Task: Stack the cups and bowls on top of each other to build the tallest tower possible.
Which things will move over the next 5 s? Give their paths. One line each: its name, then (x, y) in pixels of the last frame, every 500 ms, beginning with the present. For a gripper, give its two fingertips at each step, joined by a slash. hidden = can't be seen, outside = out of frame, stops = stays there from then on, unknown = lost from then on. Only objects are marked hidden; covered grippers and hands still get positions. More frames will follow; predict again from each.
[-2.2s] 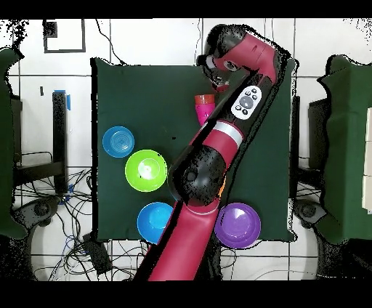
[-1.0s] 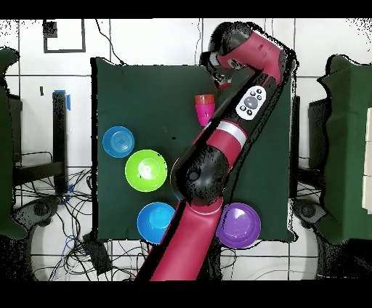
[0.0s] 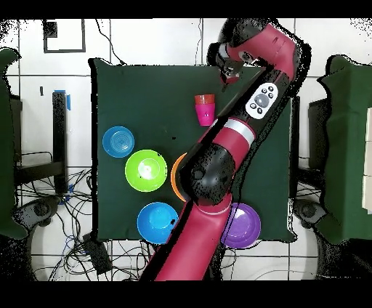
pink plastic cup: (205, 114) (205, 114) (205, 114) (205, 114) (203, 115) (201, 116) (201, 116) (201, 116) (201, 116) (201, 117) (194, 116)
gripper: (222, 78)/(224, 87) (220, 74)/(222, 84) (218, 71)/(220, 81) (215, 74)/(217, 84) (207, 85)/(210, 95) (205, 89)/(207, 98) (205, 89)/(207, 98) (205, 89)/(207, 98) (203, 91)/(205, 100) (200, 94)/(202, 103) (202, 98)/(202, 98)

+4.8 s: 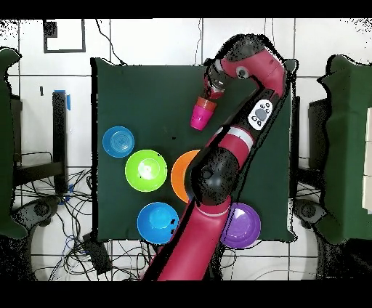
pink plastic cup: (201, 117) (189, 115) (186, 116) (179, 120) (175, 122) (175, 123) hidden hidden hidden hidden hidden
translucent red cup: (204, 109) (197, 111) (195, 113) (187, 117) (183, 118) (182, 118) hidden hidden hidden hidden hidden
gripper: (202, 98)/(202, 99) (201, 99)/(201, 99) (200, 101)/(200, 101) (192, 104)/(192, 104) (187, 105)/(187, 105) (186, 107)/(186, 107) (181, 108)/(181, 108) (162, 116)/(162, 116) (152, 118)/(152, 118) (164, 118)/(164, 118) (172, 116)/(172, 116)

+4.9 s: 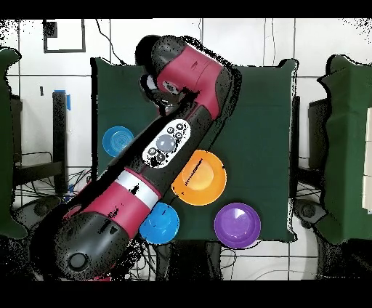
gripper: (172, 116)/(172, 116) (167, 115)/(167, 115) (162, 116)/(162, 116) (164, 114)/(164, 114) (165, 112)/(165, 112) (165, 113)/(165, 113) (165, 114)/(165, 114) (165, 114)/(165, 114) (166, 117)/(166, 117) (171, 111)/(171, 111) (188, 106)/(188, 106)

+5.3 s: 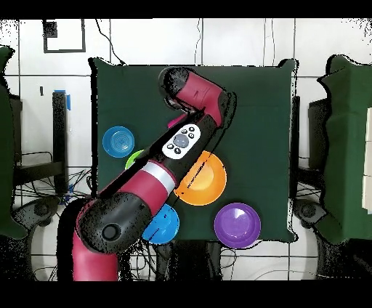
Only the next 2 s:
pink plastic cup: (179, 124) hidden hidden hidden (185, 144)
gripper: (199, 110)/(199, 110) (205, 113)/(205, 113) (206, 102)/(206, 102) (212, 99)/(212, 99) (223, 105)/(223, 105)

